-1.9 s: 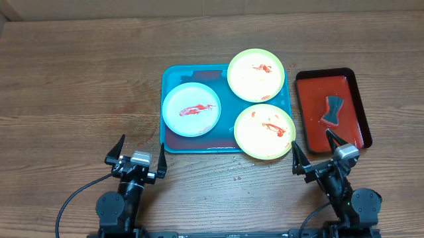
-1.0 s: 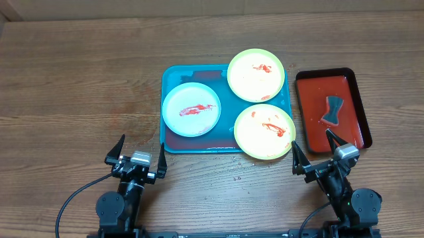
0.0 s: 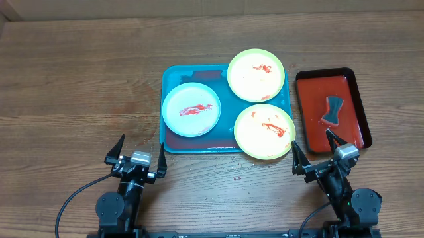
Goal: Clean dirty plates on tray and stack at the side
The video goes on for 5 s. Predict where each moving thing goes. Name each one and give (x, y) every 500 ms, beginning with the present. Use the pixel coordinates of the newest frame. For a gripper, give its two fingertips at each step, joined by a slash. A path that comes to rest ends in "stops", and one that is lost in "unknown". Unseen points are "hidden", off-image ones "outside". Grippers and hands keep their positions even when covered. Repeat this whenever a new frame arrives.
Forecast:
robot's left gripper: (125, 136)/(161, 143) (124, 135)/(160, 142) (114, 124)/(154, 132) (133, 95)/(169, 107) (163, 87)/(191, 93) (161, 105)/(175, 102) (160, 108)/(169, 106) (162, 114)/(171, 111) (162, 116)/(172, 114) (164, 116)/(174, 114) (168, 113)/(178, 111)
robot's right gripper: (294, 141)/(324, 132) (294, 141)/(325, 131) (302, 137)/(336, 126) (303, 107)/(337, 108) (295, 93)/(328, 100) (296, 91)/(327, 98) (295, 93)/(324, 100) stops

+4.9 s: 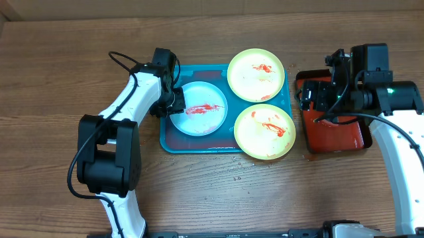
green and pink sponge: (333, 110) (333, 110) (333, 110) (333, 110) (333, 110) (333, 110) (332, 110) (333, 111) (310, 97) (241, 84) (221, 105)
robot's right gripper: (295, 96)/(325, 102) (295, 96)/(325, 103) (296, 96)/(325, 102) (326, 79)/(352, 91) (329, 100)/(345, 108) (327, 103)/(345, 111) (328, 113)/(338, 117) (333, 117)/(333, 118) (314, 99)/(315, 99) (233, 81)/(233, 81) (222, 107)/(222, 107)

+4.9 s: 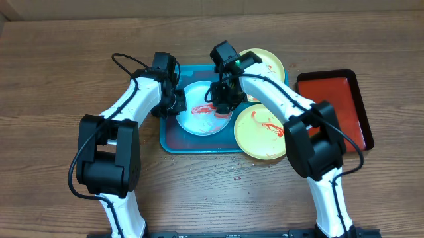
green and pink sponge: (223, 104) (209, 107) (210, 107) (221, 103) (216, 98) (218, 109) (214, 110) (204, 99) (208, 106) (216, 112) (214, 95)
robot's right gripper: (221, 105)/(222, 105) (216, 106)/(216, 106) (192, 118)/(192, 118) (230, 104)/(230, 104) (201, 100)/(201, 100) (199, 127)/(199, 127) (227, 107)/(227, 107) (205, 94)/(205, 94) (200, 119)/(200, 119) (226, 115)/(226, 115) (217, 92)/(218, 92)

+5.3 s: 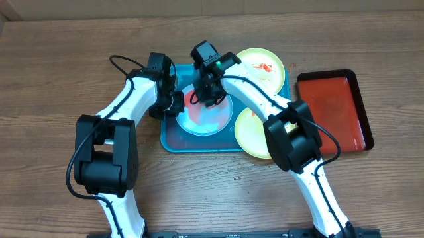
light blue plate: (204, 108) (203, 110) (203, 108) (202, 105) (202, 102) (202, 102) (202, 102) (203, 103) (199, 101) (187, 93) (180, 77)
green and pink sponge: (207, 95) (198, 120) (211, 118) (213, 109) (205, 106) (196, 99) (209, 93) (219, 107) (228, 107) (260, 77) (275, 69)
robot's left gripper: (177, 114)/(177, 114) (176, 114)/(176, 114) (177, 113)/(177, 113) (176, 113)/(177, 113) (177, 113)/(177, 113) (177, 113)/(177, 113) (177, 113)/(177, 113) (177, 112)/(177, 112) (177, 109)/(177, 109) (155, 92)/(155, 92) (154, 85)/(154, 85)
robot's right gripper: (206, 98)/(206, 98) (196, 127)/(196, 127) (216, 121)/(216, 121) (218, 103)/(218, 103) (207, 110)/(207, 110) (193, 101)/(193, 101) (216, 91)/(216, 91) (217, 115)/(217, 115) (219, 105)/(219, 105) (259, 75)/(259, 75) (274, 73)/(274, 73)

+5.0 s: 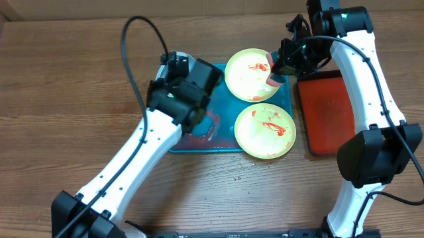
light blue plate: (180, 77) (177, 63) (175, 60) (175, 61) (181, 87) (161, 100) (135, 110) (120, 116) stops
robot's left gripper: (154, 85)/(154, 85) (157, 74)/(158, 74) (156, 73)/(156, 73) (156, 73)/(156, 73) (158, 89)/(158, 89) (92, 107)/(92, 107) (99, 131)/(99, 131) (94, 148)/(112, 123) (169, 88)/(200, 89) (220, 119)/(243, 124) (228, 134)/(244, 135)

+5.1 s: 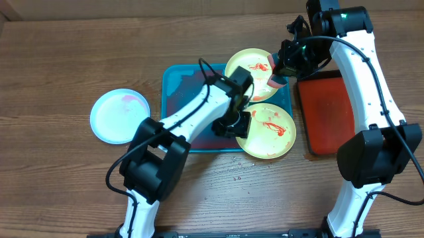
yellow plate: (265, 132) (265, 133) (264, 138) (231, 120) (210, 116) (206, 118) (206, 118) (207, 118) (208, 117) (207, 112) (207, 112)
green and pink sponge: (277, 71) (277, 71) (277, 71) (261, 68) (240, 81) (227, 97) (225, 108) (206, 118) (227, 120) (216, 103) (207, 123)
robot's left gripper: (230, 136)/(245, 137) (231, 137)/(239, 137) (234, 135)/(234, 135) (204, 120)/(204, 120) (179, 120)/(180, 120) stops
robot's right gripper: (275, 74)/(276, 74) (275, 74)/(276, 74) (275, 74)/(276, 74) (269, 69)/(270, 69) (231, 87)/(232, 87) (226, 105)/(226, 105) (225, 114)/(225, 114) (203, 123)/(203, 123) (231, 123)/(231, 123) (214, 106)/(214, 106) (222, 129)/(222, 129)

